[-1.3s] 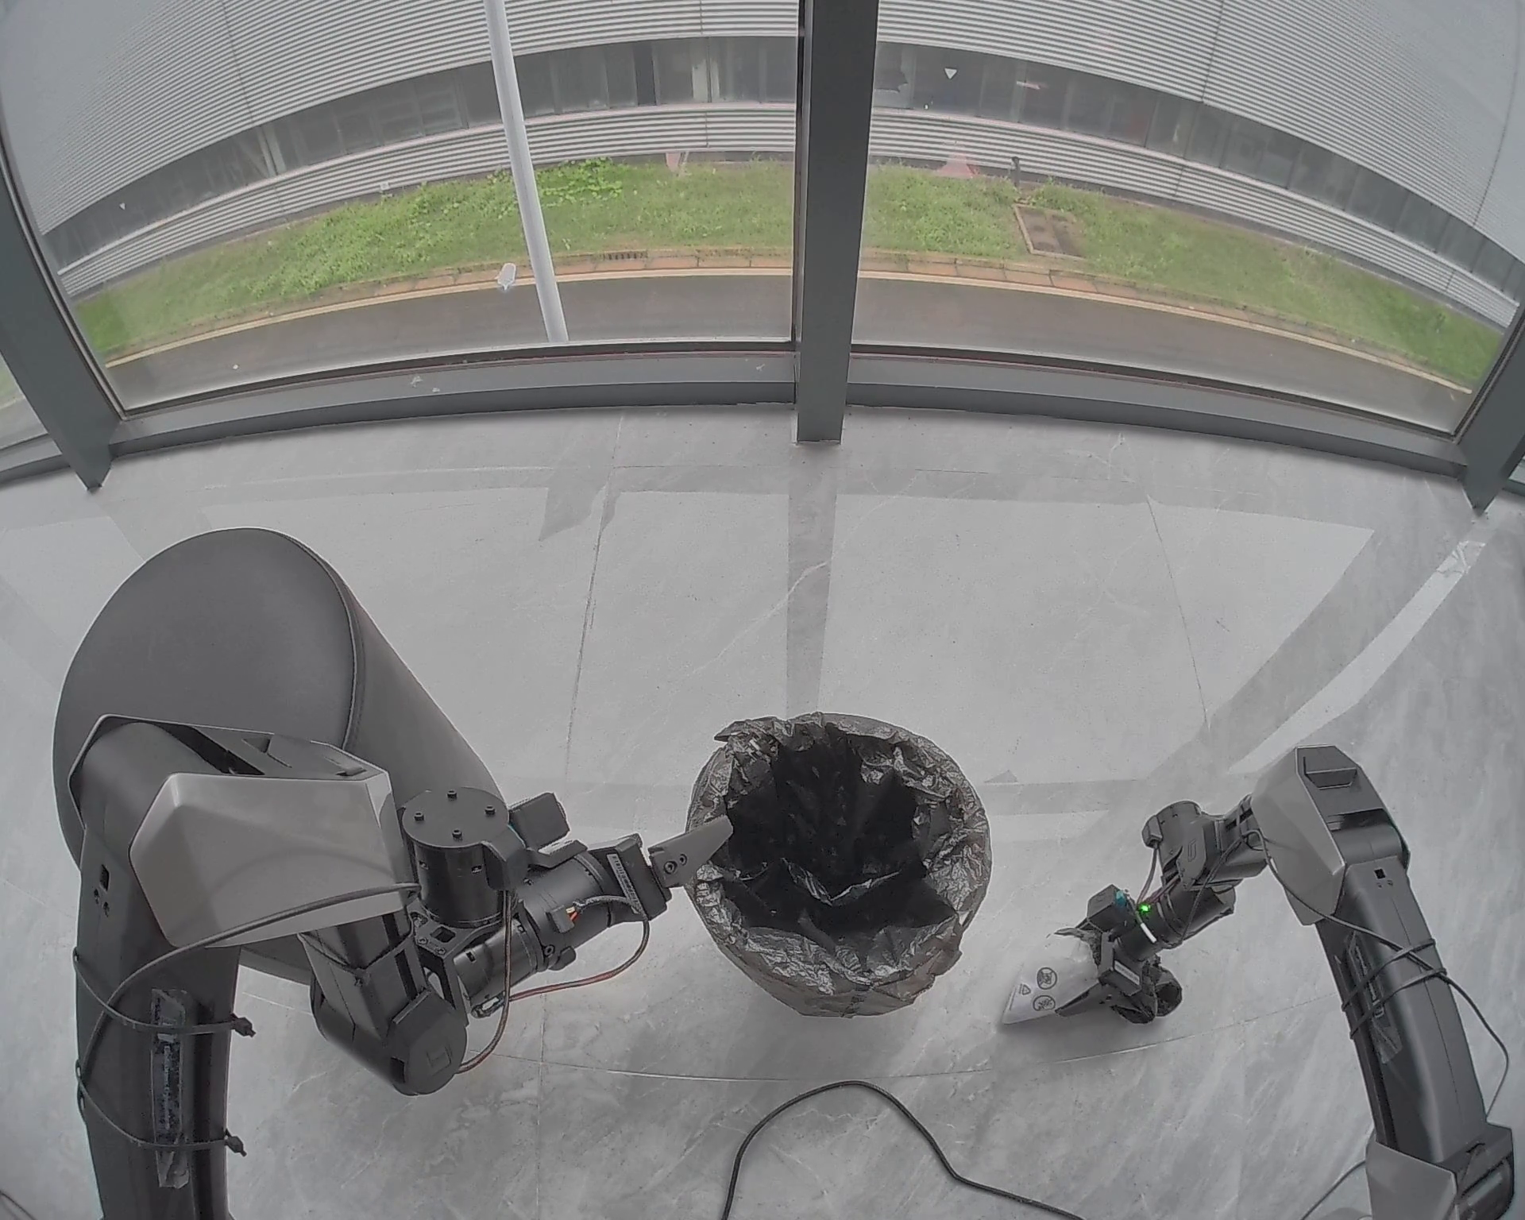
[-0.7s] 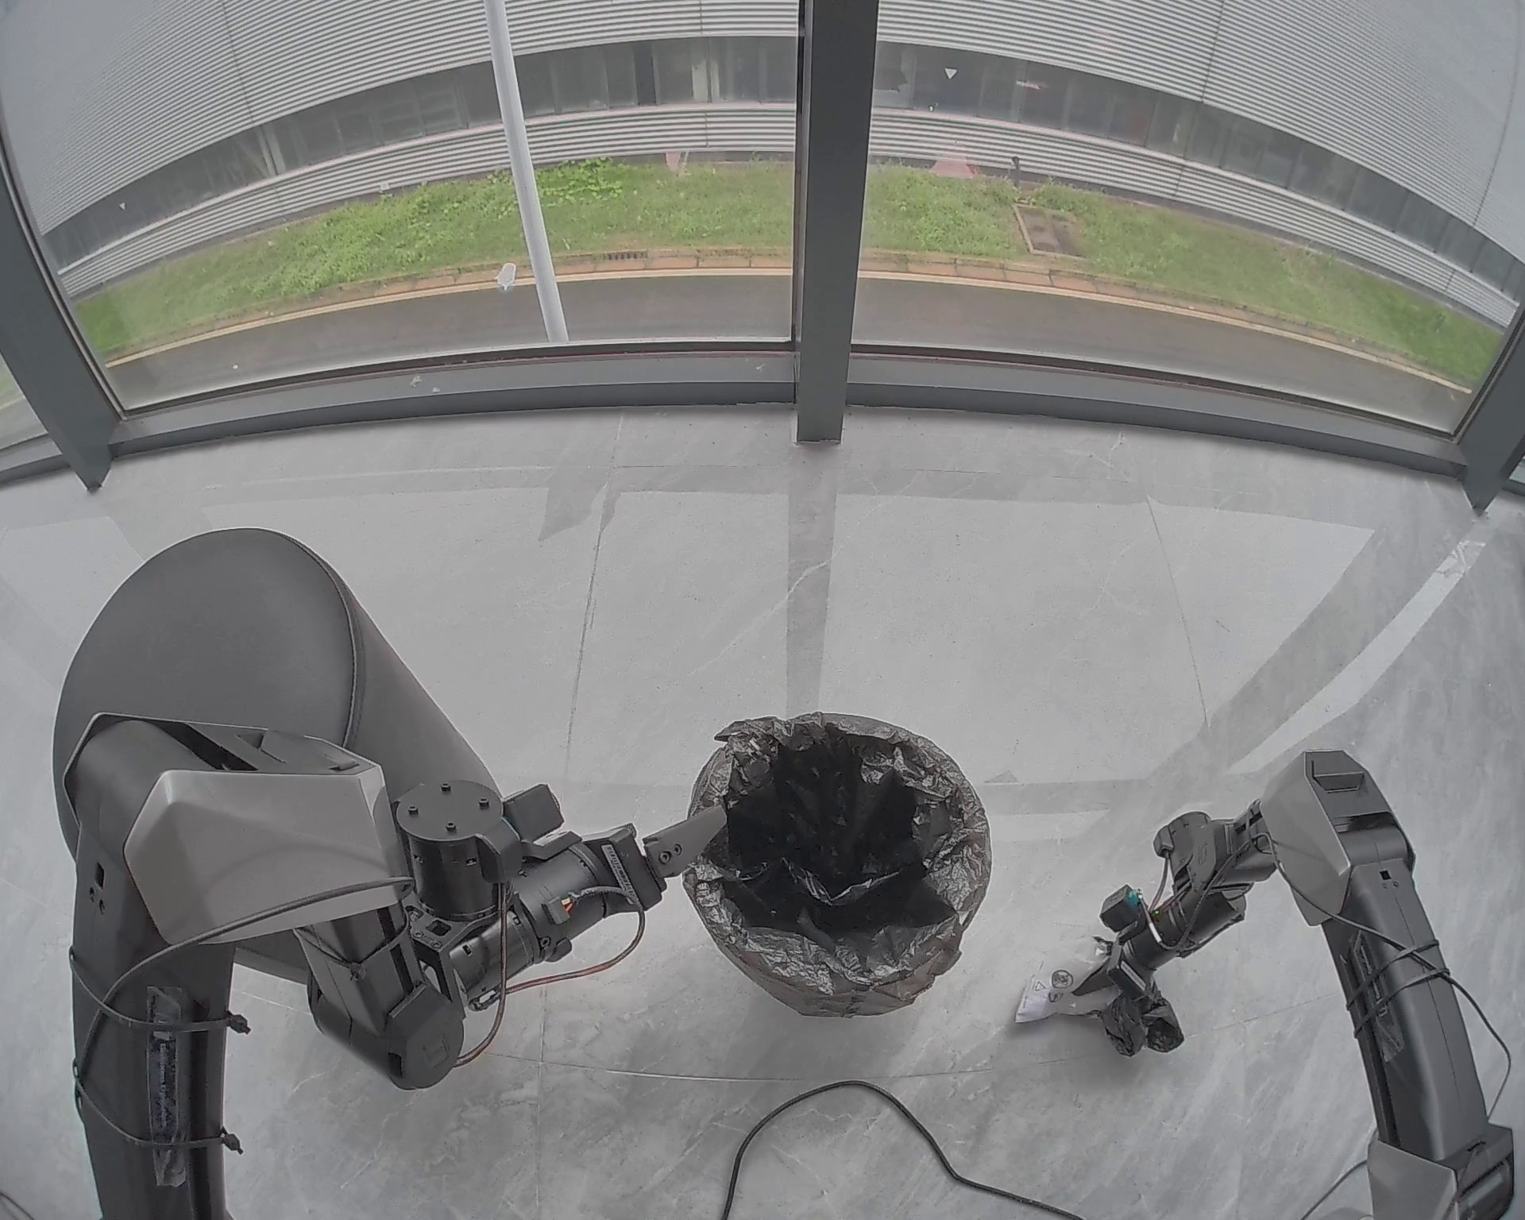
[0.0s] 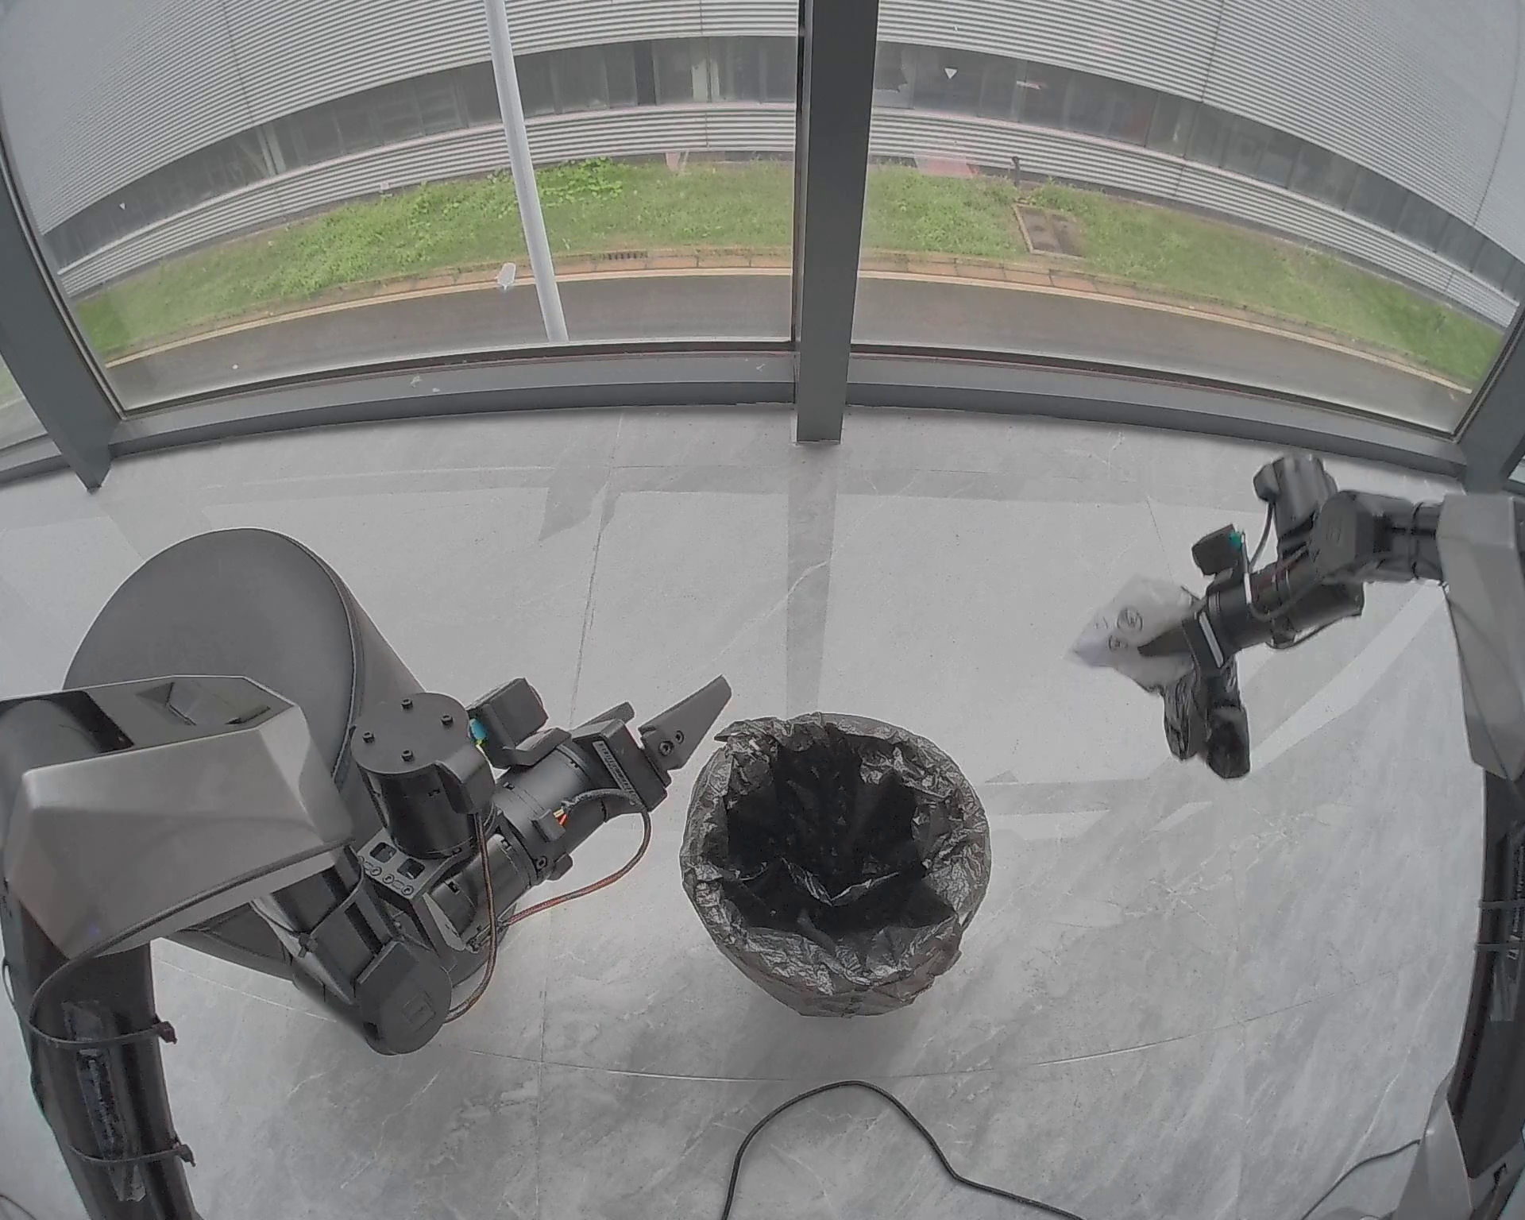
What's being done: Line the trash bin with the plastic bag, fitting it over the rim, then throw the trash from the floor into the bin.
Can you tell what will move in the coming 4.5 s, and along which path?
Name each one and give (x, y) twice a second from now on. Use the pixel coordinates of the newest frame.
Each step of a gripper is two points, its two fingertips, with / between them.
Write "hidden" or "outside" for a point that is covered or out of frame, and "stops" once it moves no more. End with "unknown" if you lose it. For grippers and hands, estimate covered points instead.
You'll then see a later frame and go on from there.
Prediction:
white plastic wrapper: (1137, 634) (930, 649) (814, 787) (803, 782) hidden hidden hidden hidden hidden hidden
crumpled black plastic trash: (1206, 712) (1036, 738) (935, 852) (879, 865) (822, 898) stops
robot's left gripper: (635, 705)/(726, 683) (666, 693)/(779, 695) (492, 621)/(587, 604) (456, 641)/(547, 624) (447, 643)/(537, 626) (390, 701)/(483, 713) (276, 715)/(357, 736) (201, 773)/(275, 794) (142, 944)/(220, 988) (61, 1030)/(160, 1066)
robot's right gripper: (1139, 637)/(1144, 632) (891, 698)/(897, 690) (829, 786)/(834, 776) (800, 812)/(841, 721) (813, 766)/(860, 675) (1047, 768)/(1103, 697) (1478, 586)/(1512, 530) outside outside (1470, 985)/outside

